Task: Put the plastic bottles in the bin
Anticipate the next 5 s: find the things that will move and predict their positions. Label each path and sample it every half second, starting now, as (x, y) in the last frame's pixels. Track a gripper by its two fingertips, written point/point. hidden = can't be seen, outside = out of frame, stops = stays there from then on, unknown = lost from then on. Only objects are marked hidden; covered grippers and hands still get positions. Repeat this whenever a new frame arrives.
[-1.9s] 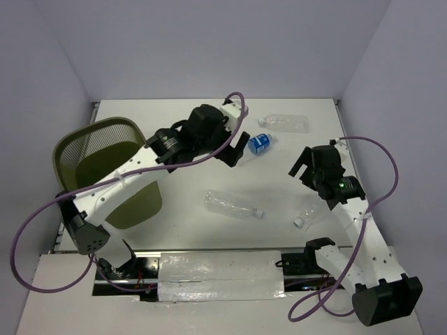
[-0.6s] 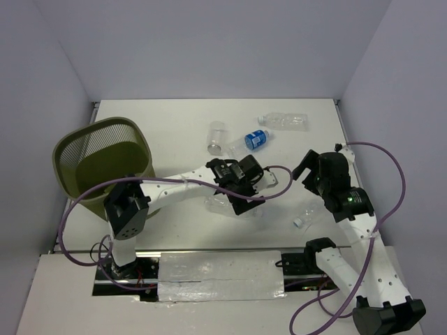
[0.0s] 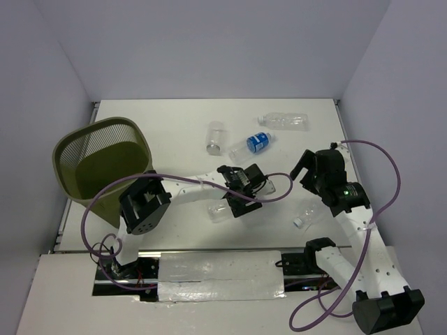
clear bottle with blue-topped cap: (236, 206) (241, 190) (213, 133) (121, 118) (110, 145) (121, 184) stops
clear bottle with pale cap: (314, 210) (314, 210) (314, 210) (314, 210) (314, 210) (314, 210) (313, 209) (312, 203) (306, 167) (270, 149) (259, 150)
robot's left gripper: (231, 194)/(238, 213) (237, 185)/(242, 196) (213, 124)/(224, 133) (113, 114)/(131, 113) (101, 140)/(116, 135) (113, 132)/(142, 124) (177, 96)/(206, 100) (186, 108)/(213, 115) (187, 100)/(212, 100) (225, 114)/(242, 112) (248, 131)/(263, 130)
robot's right gripper: (292, 172)/(315, 186) (295, 163)/(318, 177) (301, 158)/(324, 172) (298, 157)/(321, 170) (295, 163)/(317, 176) (315, 171)/(336, 189) (312, 186)/(330, 205) (303, 201)/(316, 216) (293, 168)/(304, 178) (256, 156)/(269, 157) (248, 159)/(261, 160)

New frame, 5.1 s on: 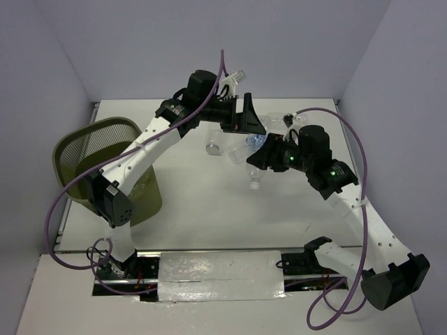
clear bottle with pale cap: (258, 151) (253, 151) (216, 113) (142, 92) hidden (126, 176) hidden (126, 176) stops
bottle with blue label: (250, 147) (250, 147) (250, 147) (250, 147) (250, 147) (250, 147) (250, 147) (250, 146) (253, 144) (250, 127) (179, 91)
robot's left gripper: (250, 132)/(265, 131) (257, 134)/(262, 134) (210, 92)/(219, 92) (88, 85)/(103, 82) (90, 130)/(121, 121) (164, 86)/(194, 89) (229, 129)/(250, 138) (237, 139)/(255, 150) (236, 144)/(251, 154) (234, 137)/(248, 146) (158, 107)/(182, 110)
robot's right gripper: (248, 159)/(260, 160) (243, 161)/(260, 161) (283, 139)/(309, 138) (298, 142)/(326, 150) (291, 146)/(318, 154) (290, 148)/(316, 157) (297, 167)/(322, 179) (295, 168)/(319, 181) (293, 168)/(317, 181) (294, 167)/(318, 180) (291, 161)/(315, 173)

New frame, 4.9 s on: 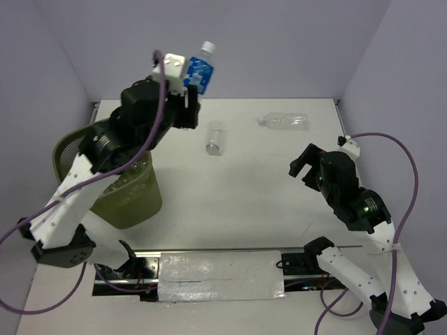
bottle with blue label: (194, 84) (110, 121) hidden (112, 184) stops
short clear bottle with silver lid: (216, 137) (216, 137) (216, 137) (216, 137) (216, 137) (216, 137) (216, 137) (207, 97) (126, 120) hidden (133, 165)
robot's left gripper: (177, 99)/(200, 105) (105, 141)/(128, 134) (103, 164)/(131, 151) (178, 102)/(207, 102) (209, 135)/(231, 139) (205, 137)/(225, 140) (207, 138)/(222, 140) (206, 100)/(227, 101) (108, 118)/(132, 108) (105, 143)/(133, 130) (165, 111)/(194, 109)
robot's right gripper: (292, 163)/(316, 175) (285, 159)/(309, 170) (279, 157)/(303, 168) (283, 160)/(306, 171) (286, 167)/(308, 179) (284, 167)/(307, 179) (284, 167)/(306, 179) (284, 167)/(306, 179) (279, 166)/(302, 178) (276, 166)/(299, 176) (284, 153)/(305, 168)

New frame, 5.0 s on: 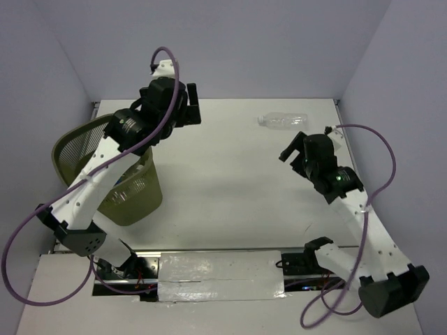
clear bottle with white cap: (284, 121) (284, 121) (284, 121) (284, 121) (277, 126) (255, 134) (234, 143) (232, 148) (231, 151) (229, 154) (200, 131)
robot's left gripper: (165, 111)/(194, 109) (160, 111)/(190, 110) (155, 119)/(185, 117) (153, 127)/(182, 126) (148, 128)/(178, 126) (164, 123)/(192, 123) (193, 107)/(213, 106) (207, 125)/(223, 120) (216, 129)/(232, 124) (223, 133)/(234, 130) (216, 114)/(230, 113)
robot's right gripper: (284, 153)/(305, 168) (283, 123)/(295, 142) (279, 110)/(289, 129) (280, 110)/(289, 128) (284, 126)/(289, 136) (258, 114)/(269, 123) (225, 147)/(236, 146) (223, 155)/(234, 154) (220, 158)/(230, 156) (221, 158)/(231, 157) (236, 149)/(257, 143)

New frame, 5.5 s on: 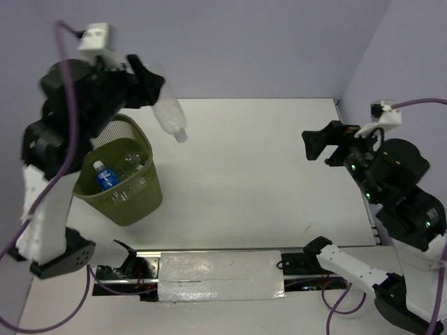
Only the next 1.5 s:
clear bottle with white cap: (166, 103) (109, 125) (111, 150) (116, 164)
robot's left gripper: (141, 77)/(162, 77) (55, 101)/(81, 92) (69, 131)/(104, 120) (128, 83)/(160, 81)
robot's right gripper: (303, 130)/(333, 132) (285, 132)/(315, 134) (279, 134)/(308, 136) (286, 138)/(313, 147)

